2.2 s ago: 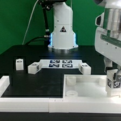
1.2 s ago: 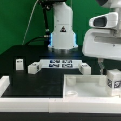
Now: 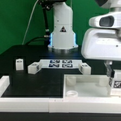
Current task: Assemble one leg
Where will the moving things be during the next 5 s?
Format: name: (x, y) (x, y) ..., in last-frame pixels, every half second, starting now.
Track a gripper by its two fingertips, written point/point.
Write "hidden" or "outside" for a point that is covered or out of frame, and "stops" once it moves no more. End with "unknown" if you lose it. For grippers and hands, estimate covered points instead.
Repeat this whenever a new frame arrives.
gripper: (113, 76)/outside (109, 76)/(119, 79) (110, 75)/(116, 79) (107, 72)/outside (103, 73)/outside (105, 76)/outside (106, 76)/outside (110, 76)/outside (109, 75)/(118, 79) (111, 75)/(116, 79) (109, 74)/outside

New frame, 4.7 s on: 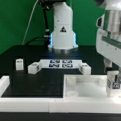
gripper: (110, 74)/(118, 80) (107, 74)/outside (104, 75)/outside (101, 76)/outside (108, 76)/(119, 77) (106, 74)/(116, 78) (108, 74)/(114, 78) (109, 73)/(114, 80) (105, 72)/outside (107, 76)/outside (101, 78)/outside

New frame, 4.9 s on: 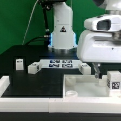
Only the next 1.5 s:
white table leg with tags: (113, 85) (111, 85) (109, 84) (107, 83)
white square tabletop: (92, 88) (89, 88) (87, 86) (85, 85)
gripper: (102, 77)/outside (106, 78)/(119, 78) (106, 77)/(117, 78) (104, 75)/(115, 78)

